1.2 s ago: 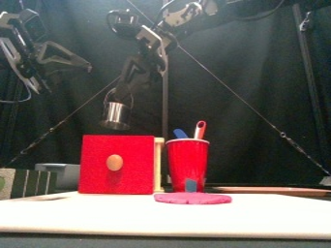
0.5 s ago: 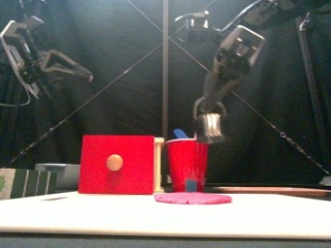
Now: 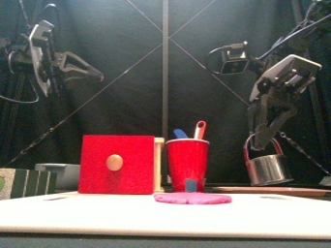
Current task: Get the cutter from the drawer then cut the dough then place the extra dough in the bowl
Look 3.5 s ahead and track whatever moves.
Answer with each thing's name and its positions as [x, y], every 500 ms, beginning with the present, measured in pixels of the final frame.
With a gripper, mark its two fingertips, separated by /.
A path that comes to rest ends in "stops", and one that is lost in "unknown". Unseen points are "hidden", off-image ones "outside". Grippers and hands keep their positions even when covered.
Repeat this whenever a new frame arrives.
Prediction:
round metal cutter with handle: [267, 163] [267, 171] [267, 176] stops
left gripper: [102, 77]/[101, 80] [109, 82]/[107, 86] [116, 94]/[114, 97] [126, 114]/[123, 117] [138, 136]/[134, 138] [141, 146]/[136, 147] [140, 149]/[135, 150] [140, 150]/[134, 151]
right gripper: [257, 150]/[252, 147] [259, 154]/[253, 151] [237, 136]/[234, 135] [183, 99]/[187, 102] [144, 112]/[147, 115] [121, 133]/[127, 135] [113, 151]/[119, 150] [107, 167]/[115, 165]

